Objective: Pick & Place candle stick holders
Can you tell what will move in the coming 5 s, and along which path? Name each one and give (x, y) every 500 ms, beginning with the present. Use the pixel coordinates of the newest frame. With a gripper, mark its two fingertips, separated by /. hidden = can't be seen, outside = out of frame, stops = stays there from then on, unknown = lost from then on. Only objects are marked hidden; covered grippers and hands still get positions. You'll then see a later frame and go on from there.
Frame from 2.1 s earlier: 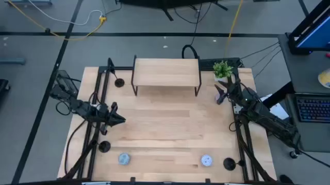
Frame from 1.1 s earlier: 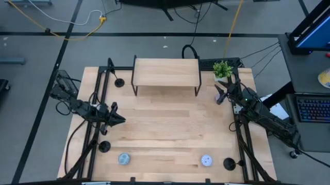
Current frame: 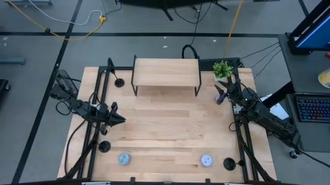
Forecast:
robot's right gripper: (215, 84)/(218, 81) (215, 84)/(218, 81) (215, 84)/(218, 81) (215, 84)/(218, 81) (215, 83)/(218, 81) (211, 90)/(212, 88) (217, 86)/(218, 86) (219, 94)/(219, 94) (222, 98)/(222, 98) (221, 96)/(225, 96) (220, 94)/(229, 93)

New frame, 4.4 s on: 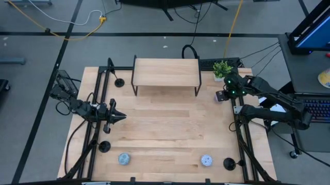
robot's right gripper: (221, 97)/(224, 97) (221, 94)/(229, 93) (218, 95)/(228, 93) (217, 95)/(227, 93) (215, 94)/(226, 92) (216, 93)/(228, 91) (218, 93)/(231, 94) (217, 96)/(230, 98) (214, 93)/(226, 96) (214, 96)/(225, 98) (214, 98)/(225, 101)

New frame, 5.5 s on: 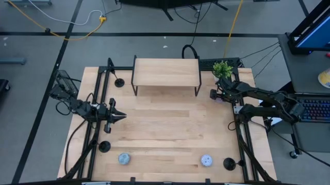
purple candle holder: (220, 98) (220, 98) (220, 98) (219, 101) (219, 103) (219, 103) (220, 104) (220, 104) (220, 105) stops
robot's right gripper: (213, 97)/(224, 100) (212, 95)/(223, 98) (213, 96)/(224, 99) (214, 96)/(222, 98) (214, 96)/(222, 98) (213, 98)/(223, 100) (212, 102)/(223, 103) (213, 105)/(224, 105) (215, 105)/(223, 106) (215, 106)/(224, 106) (216, 110)/(227, 110)

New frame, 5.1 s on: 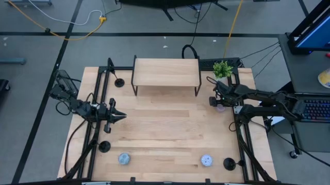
purple candle holder: (221, 107) (222, 107) (221, 107) (221, 107) (222, 107) (210, 103) (198, 97) (188, 86) (184, 74) (181, 64) hidden
robot's right gripper: (217, 112)/(228, 112) (218, 114)/(228, 115) (218, 114)/(228, 115) (218, 113)/(227, 115) (213, 108)/(221, 110) (205, 102)/(212, 104) (191, 96)/(194, 98) (183, 86)/(185, 87) (178, 73)/(183, 71) (177, 67)/(184, 64) (180, 70)/(188, 67)

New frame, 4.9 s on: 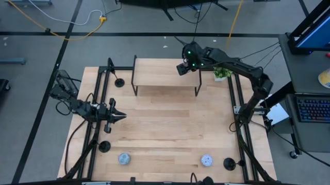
robot's right gripper: (180, 70)/(188, 67) (182, 69)/(191, 65) (182, 69)/(190, 65) (183, 69)/(191, 65) (183, 69)/(191, 65) (183, 69)/(191, 65) (183, 71)/(191, 66) (183, 70)/(190, 65) (183, 69)/(191, 64) (183, 69)/(192, 63) (182, 67)/(191, 61)

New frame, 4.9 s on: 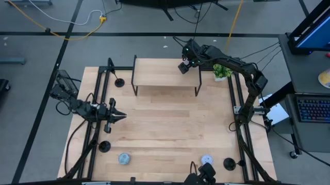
robot's left gripper: (126, 116)/(126, 117) (126, 116)/(126, 117) (126, 116)/(126, 117) (124, 114)/(124, 115) (123, 112)/(123, 113) (123, 109)/(122, 110) (130, 112)/(130, 113) (136, 125)/(137, 126) (128, 146)/(128, 147) (128, 150)/(128, 151) (129, 149)/(129, 151)
robot's right gripper: (182, 67)/(191, 61) (185, 62)/(195, 57) (190, 68)/(197, 64) (189, 77)/(191, 76) (192, 89)/(192, 89) (197, 99)/(197, 99) (204, 100)/(204, 100) (206, 101)/(206, 101) (206, 101)/(206, 101) (206, 101)/(206, 101) (202, 106)/(202, 106)

